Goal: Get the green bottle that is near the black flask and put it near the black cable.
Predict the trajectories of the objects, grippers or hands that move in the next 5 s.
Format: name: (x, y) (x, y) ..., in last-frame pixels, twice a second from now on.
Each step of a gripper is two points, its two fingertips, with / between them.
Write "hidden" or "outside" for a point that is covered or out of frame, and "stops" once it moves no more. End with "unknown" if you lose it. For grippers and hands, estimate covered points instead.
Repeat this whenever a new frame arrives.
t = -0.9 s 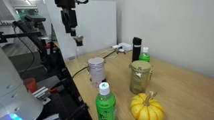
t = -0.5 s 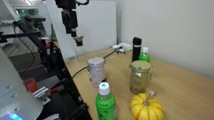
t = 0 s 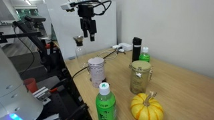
green tea bottle with white cap: (144, 62) (144, 62) (144, 62) (144, 62) (144, 62) (144, 62) (144, 62) (144, 62) (146, 63) (146, 62) (135, 54)
gripper: (93, 41)/(86, 38) (105, 43)/(98, 40) (105, 43)/(98, 39) (123, 39)/(116, 36) (140, 41)/(133, 38) (146, 51)/(140, 47) (147, 54)/(143, 49) (148, 53)/(145, 50) (152, 52)/(150, 50) (151, 50)/(150, 48) (139, 40)/(137, 39)

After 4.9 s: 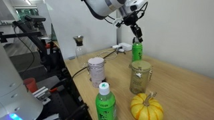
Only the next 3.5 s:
green tea bottle with white cap: (137, 54) (122, 54) (111, 57) (105, 57) (100, 58) stops
gripper: (141, 42)/(139, 40) (124, 41)/(122, 40) (113, 44)/(110, 43) (102, 46)/(99, 45) (102, 46)/(98, 45) (102, 45)/(94, 43) (107, 37)/(99, 34) (111, 32)/(104, 28)

